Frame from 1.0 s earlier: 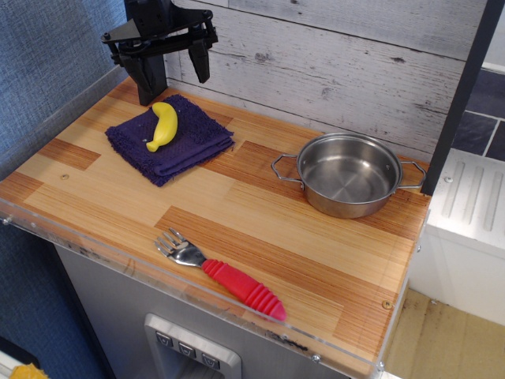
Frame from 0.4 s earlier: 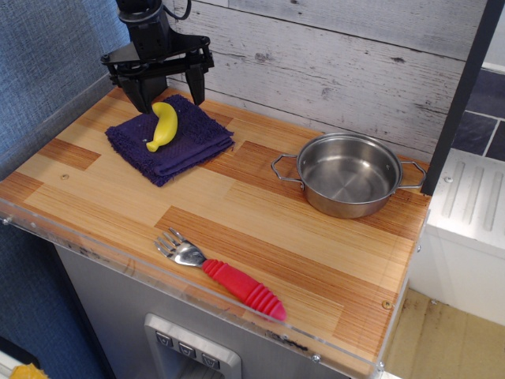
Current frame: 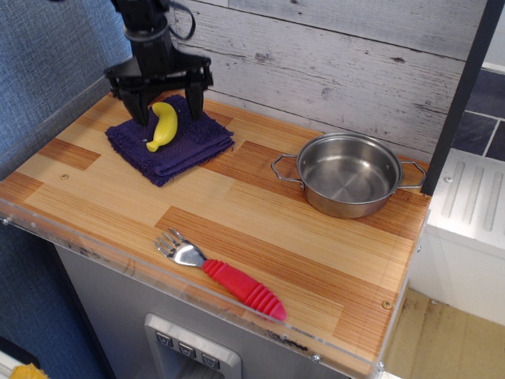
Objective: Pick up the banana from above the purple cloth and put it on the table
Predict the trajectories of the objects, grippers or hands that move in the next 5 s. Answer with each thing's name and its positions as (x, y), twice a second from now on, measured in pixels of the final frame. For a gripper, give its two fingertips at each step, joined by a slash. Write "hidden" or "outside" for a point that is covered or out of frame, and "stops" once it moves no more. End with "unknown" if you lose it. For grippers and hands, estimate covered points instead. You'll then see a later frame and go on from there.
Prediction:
yellow toy banana: (165, 126) (165, 126) (165, 126) (150, 93) (179, 99) (217, 153) (255, 207) (280, 248) (296, 246) stops
black robot gripper: (143, 125)/(196, 119) (148, 131)/(190, 128) (153, 132)/(182, 130) (137, 100)/(168, 95) (165, 107)/(198, 103) (203, 159)/(238, 157) (242, 211)/(278, 211) (266, 252)/(305, 253) (282, 254)/(329, 255) (269, 245)/(331, 243) (256, 203)/(323, 196)

